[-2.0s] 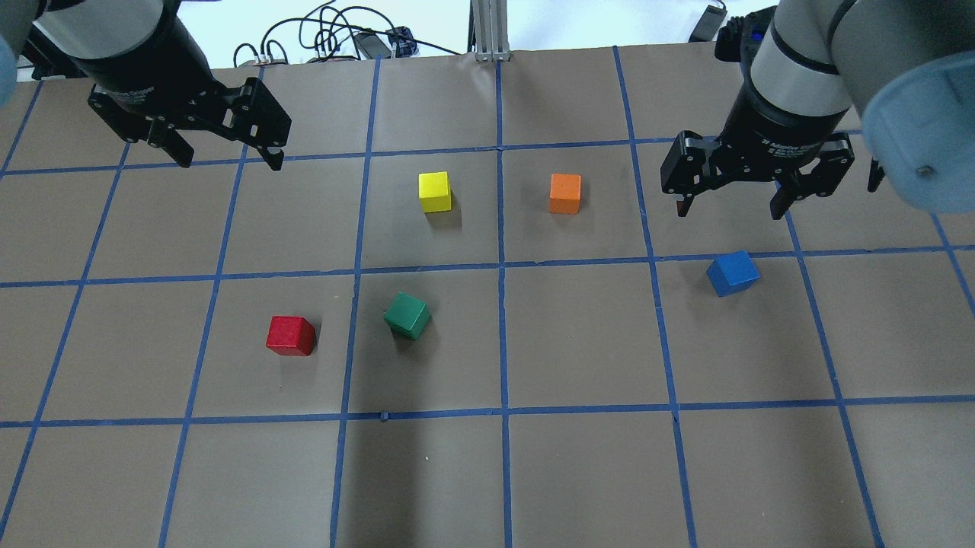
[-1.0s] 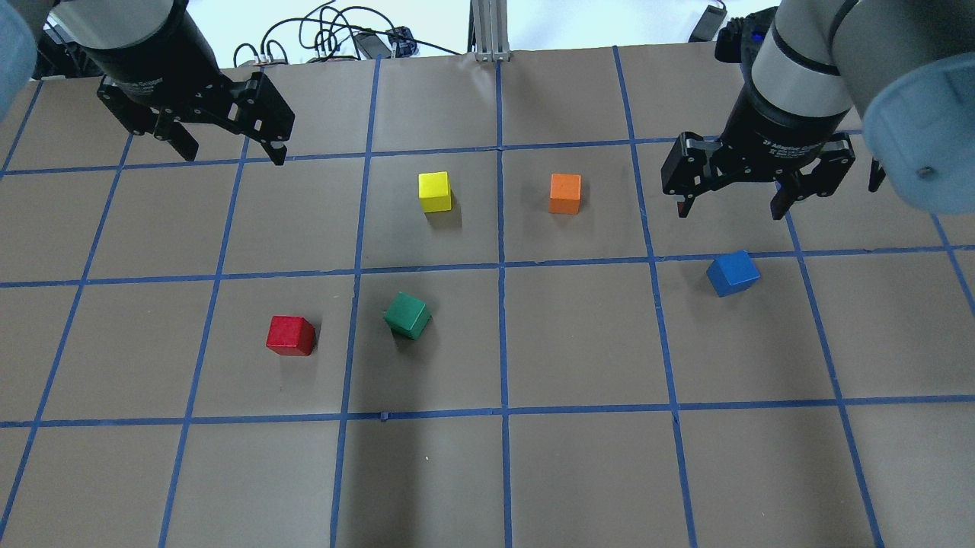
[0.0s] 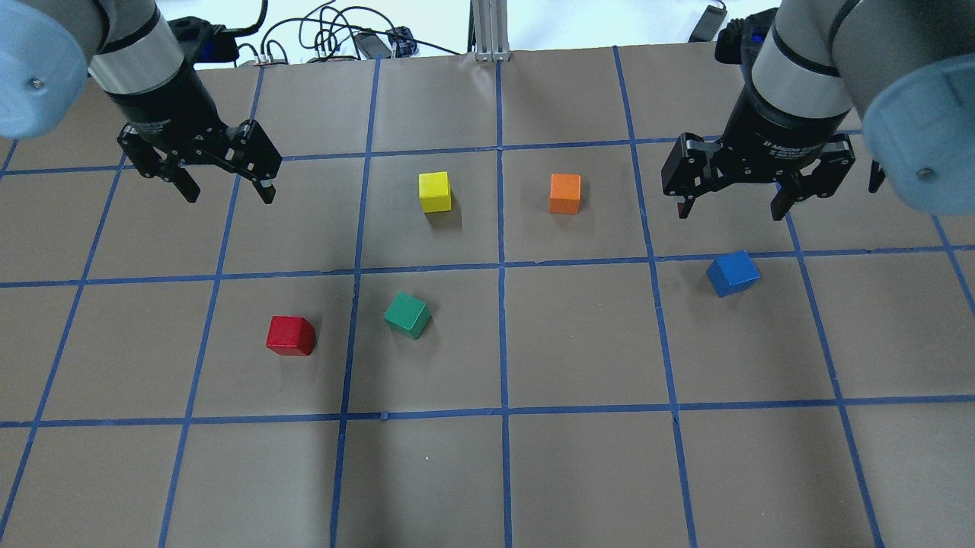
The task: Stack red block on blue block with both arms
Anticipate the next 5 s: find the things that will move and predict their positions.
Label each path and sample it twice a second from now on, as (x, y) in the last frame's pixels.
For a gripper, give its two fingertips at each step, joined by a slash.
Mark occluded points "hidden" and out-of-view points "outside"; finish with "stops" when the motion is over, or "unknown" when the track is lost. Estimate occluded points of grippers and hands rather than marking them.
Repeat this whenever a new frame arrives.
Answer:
red block: (291, 336) (291, 336) (291, 336) (287, 331) (282, 327) (318, 309) (393, 277) (468, 246) (496, 244) (503, 256) (503, 256)
robot's left gripper: (199, 197)/(269, 197) (220, 249)/(282, 251) (241, 302)/(298, 303) (252, 328)/(306, 330) (268, 339)/(303, 340) (267, 295)/(300, 296) (354, 228)/(388, 227) (457, 234)/(491, 234) (486, 254)/(518, 254) (476, 250)/(523, 252) (431, 193)/(490, 197)
robot's right gripper: (685, 211)/(770, 213) (684, 212)/(770, 214) (682, 212)/(768, 214) (682, 212)/(767, 215) (684, 212)/(769, 214) (688, 212)/(774, 214) (689, 211)/(774, 213) (693, 210)/(779, 211) (710, 198)/(797, 197) (719, 196)/(807, 192) (718, 181)/(804, 178)

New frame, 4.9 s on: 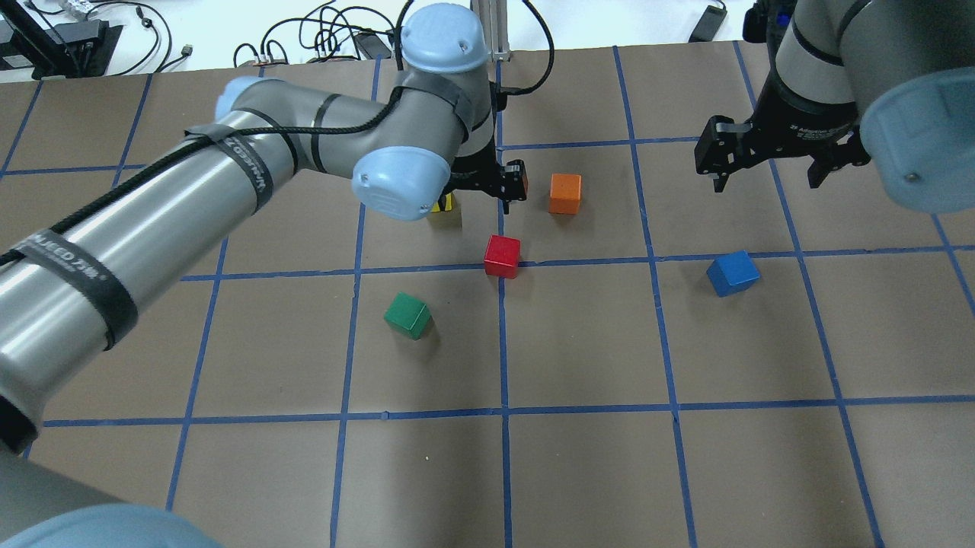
red block: (503, 256) (503, 256) (503, 256) (503, 256) (503, 256) (503, 256) (503, 256) (498, 262) (512, 234) (598, 205) (681, 194)
robot's left gripper: (443, 203)/(501, 205) (338, 161)/(407, 167) (215, 155)/(297, 157) (213, 161)/(291, 162) (196, 156)/(277, 159) (206, 158)/(286, 160) stops
robot's right gripper: (720, 184)/(806, 181) (700, 193)/(780, 197) (622, 183)/(688, 193) (536, 191)/(594, 205) (487, 215)/(540, 227) (482, 230)/(534, 241) (480, 243)/(529, 255) (486, 258)/(516, 266) (496, 238)/(527, 245) (579, 194)/(616, 198) (670, 200)/(710, 200)

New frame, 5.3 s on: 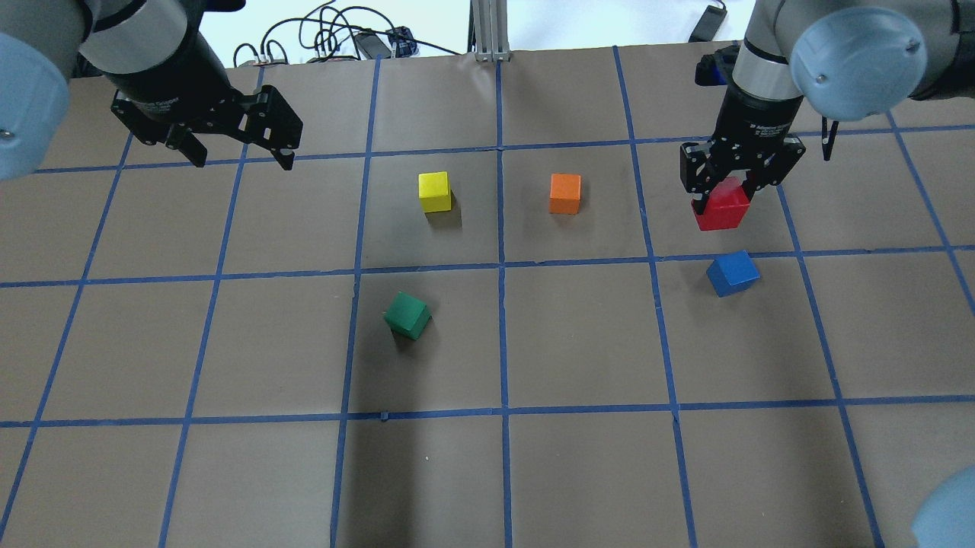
red block: (722, 204) (745, 220) (750, 233) (748, 244) stops
robot's right gripper: (700, 209)/(738, 206) (729, 225)/(762, 216) (732, 240)/(764, 231) (731, 248)/(762, 239) (731, 258)/(763, 249) (732, 259)/(764, 251) (730, 259)/(762, 251) (730, 257)/(761, 250) (727, 257)/(769, 247) (727, 249)/(777, 238) (744, 221)/(806, 210)

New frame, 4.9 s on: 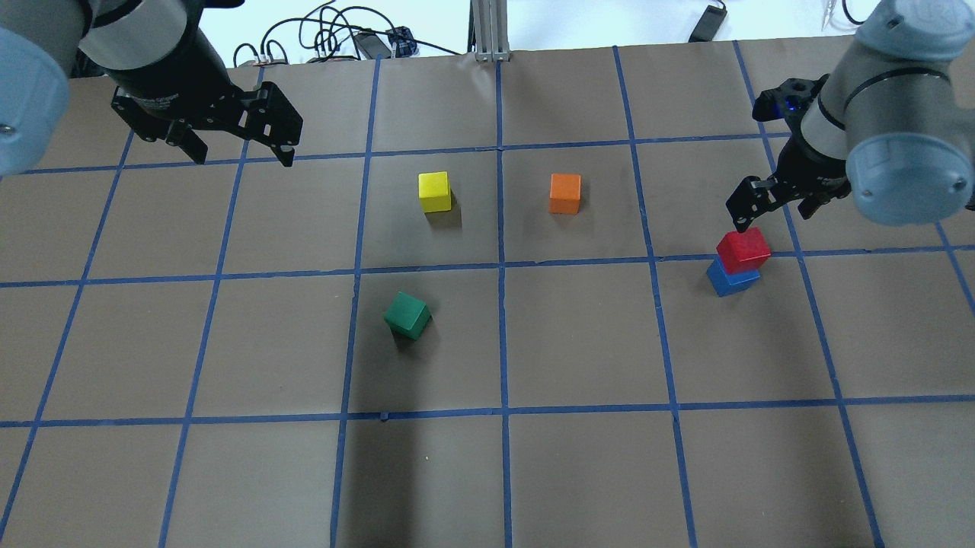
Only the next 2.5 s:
robot's right gripper: (741, 225)/(801, 213) (751, 202)/(824, 198) (694, 204)/(773, 201) (672, 204)/(754, 207) (679, 199)/(763, 204) (680, 203)/(765, 207)

